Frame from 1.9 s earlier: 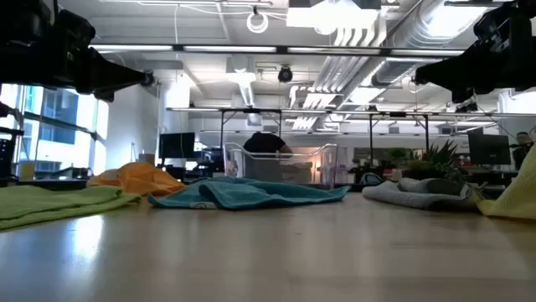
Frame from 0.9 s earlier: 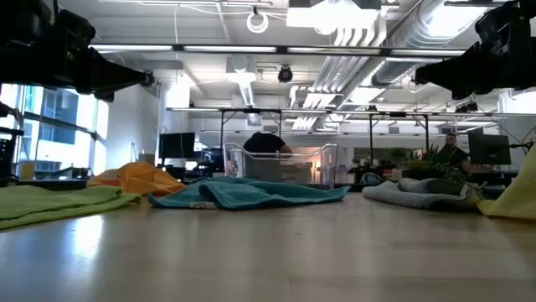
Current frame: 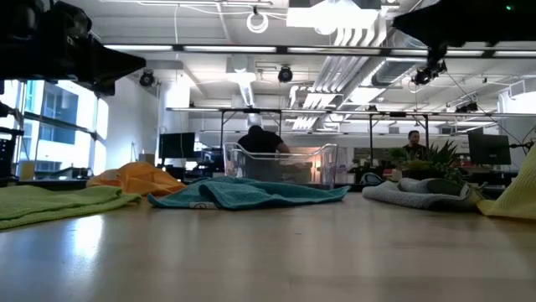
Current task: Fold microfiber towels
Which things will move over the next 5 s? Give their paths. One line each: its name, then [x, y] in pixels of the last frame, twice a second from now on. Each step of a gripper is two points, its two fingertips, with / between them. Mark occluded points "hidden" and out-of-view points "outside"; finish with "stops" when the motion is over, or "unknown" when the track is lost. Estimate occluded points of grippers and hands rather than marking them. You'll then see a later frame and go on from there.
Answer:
teal microfiber towel: [247, 194] [247, 194] [247, 194] [247, 194] [248, 193] [255, 193] [273, 200] [296, 206] [322, 210] stops
robot's left gripper: [146, 63]/[146, 62] [147, 71]/[147, 71] [146, 81]/[146, 81] [147, 87]/[147, 87] [147, 90]/[147, 90] [147, 89]/[147, 89] [139, 92]/[139, 92] [138, 99]/[138, 99] [152, 104]/[152, 104] [166, 99]/[166, 99] [207, 137]/[203, 138]
robot's right gripper: [387, 25]/[387, 25] [319, 74]/[319, 74] [276, 133]/[275, 134] [257, 199]/[252, 194] [258, 207]/[258, 207] [311, 169]/[311, 169] [397, 185]/[397, 185] [488, 225]/[488, 225] [477, 142]/[457, 143] [333, 158]/[333, 158] [328, 165]/[328, 165]

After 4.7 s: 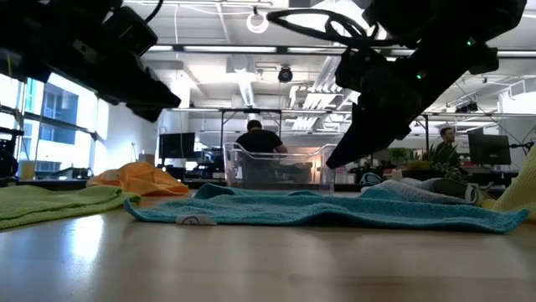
teal microfiber towel: [322, 210] [322, 210] [322, 210] [315, 207] [308, 203] [302, 205] [300, 208] stops
robot's left gripper: [181, 105]/[181, 105] [220, 154]/[212, 158] [231, 185]/[223, 193] [228, 191]/[227, 191] [232, 165]/[232, 165] [214, 181]/[214, 181] [209, 165]/[213, 165] [145, 124]/[133, 122] [115, 171]/[78, 176] [141, 206]/[110, 219] [137, 213]/[128, 217]
robot's right gripper: [328, 165]/[328, 165] [329, 166]/[329, 166] [330, 167]/[330, 167] [328, 165]/[328, 165] [332, 167]/[332, 167] [336, 167]/[336, 167] [336, 167]/[336, 167] [367, 141]/[367, 141] [490, 165]/[457, 168] [518, 187]/[477, 183] [530, 218]/[479, 204]

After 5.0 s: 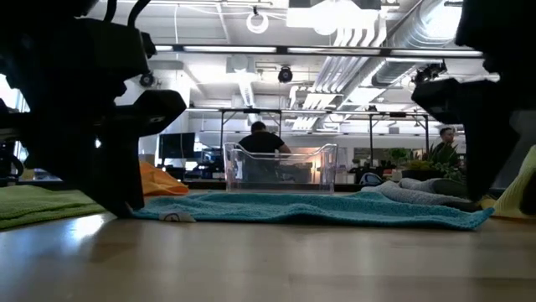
teal microfiber towel: [301, 209] [301, 209] [286, 168] [271, 154] [263, 167] [262, 186] [261, 201] stops
robot's left gripper: [137, 213]/[128, 217] [125, 216]/[125, 216] [107, 124]/[107, 124] [131, 60]/[131, 60] [159, 117]/[159, 117] [167, 139]/[167, 139] [162, 146]/[163, 144] [149, 144]/[148, 143] [153, 162]/[153, 162] [169, 159]/[169, 159] [173, 168]/[173, 168]
robot's right gripper: [530, 218]/[479, 204] [484, 228]/[482, 227] [483, 159]/[483, 159] [416, 82]/[416, 82] [377, 124]/[377, 124] [369, 149]/[369, 149] [370, 150]/[372, 150] [368, 176]/[368, 177] [377, 205]/[377, 205] [362, 184]/[362, 184] [376, 211]/[376, 211]

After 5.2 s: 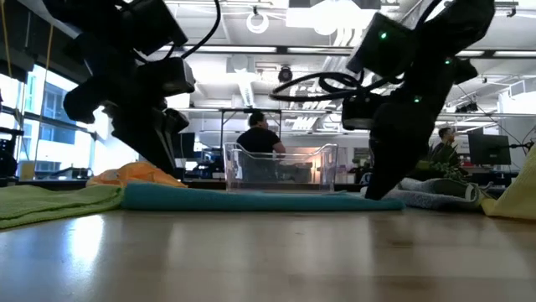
teal microfiber towel: [256, 200] [275, 198] [275, 198] [252, 202] [246, 203] [245, 203] [244, 202] [245, 202] [246, 202] [244, 201] [234, 202]
robot's left gripper: [172, 173]/[172, 173] [174, 180]/[174, 180] [164, 202]/[163, 202] [136, 187]/[136, 187] [160, 124]/[159, 124] [143, 189]/[143, 189] [183, 182]/[183, 182] [155, 170]/[142, 171] [175, 194]/[159, 205] [165, 198]/[159, 202] [156, 189]/[155, 189]
robot's right gripper: [370, 207]/[370, 207] [351, 160]/[351, 160] [360, 173]/[360, 173] [358, 184]/[358, 184] [364, 188]/[364, 188] [360, 205]/[360, 205] [335, 178]/[335, 178] [343, 153]/[343, 153] stops

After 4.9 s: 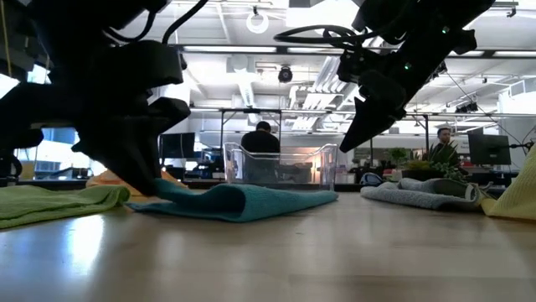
teal microfiber towel: [235, 202] [227, 201] [223, 200] [221, 200] [219, 200] [219, 200] [219, 200] [233, 201] [240, 202] stops
robot's left gripper: [156, 192]/[153, 193] [144, 191]/[144, 192] [141, 192]/[141, 192] [138, 189]/[138, 189] [122, 194]/[121, 195] [109, 192]/[95, 199] [153, 159]/[149, 158] [156, 204]/[155, 204] [130, 191]/[130, 191] [141, 186]/[141, 186] [132, 207]/[132, 207]
robot's right gripper: [342, 151]/[342, 151] [334, 144]/[334, 144] [321, 166]/[321, 166] [315, 201]/[315, 201] [317, 204]/[317, 204] [318, 205]/[318, 205] [319, 207]/[319, 207] [334, 204]/[334, 204] [335, 193]/[335, 193] [356, 174]/[356, 175] [347, 201]/[347, 201]

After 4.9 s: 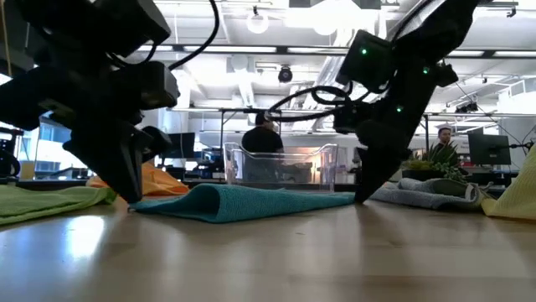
teal microfiber towel: [239, 202] [240, 203] [240, 203] [240, 203] [240, 206] [264, 207] [283, 209] stops
robot's left gripper: [134, 204]/[134, 204] [145, 175]/[145, 175] [126, 163]/[126, 163] [121, 196]/[118, 196] [109, 202]/[109, 202] [117, 180]/[117, 180] [112, 151]/[112, 151] [90, 161]/[90, 161] [63, 150]/[63, 150] [29, 160]/[29, 160] [28, 168]/[28, 168]
robot's right gripper: [356, 203]/[356, 203] [328, 180]/[328, 180] [320, 136]/[316, 138] [264, 120]/[265, 123] [269, 203]/[269, 201] [383, 208]/[382, 208] [333, 137]/[331, 140] [249, 93]/[255, 105] [196, 115]/[214, 124] [196, 174]/[209, 169] [235, 225]/[239, 214]

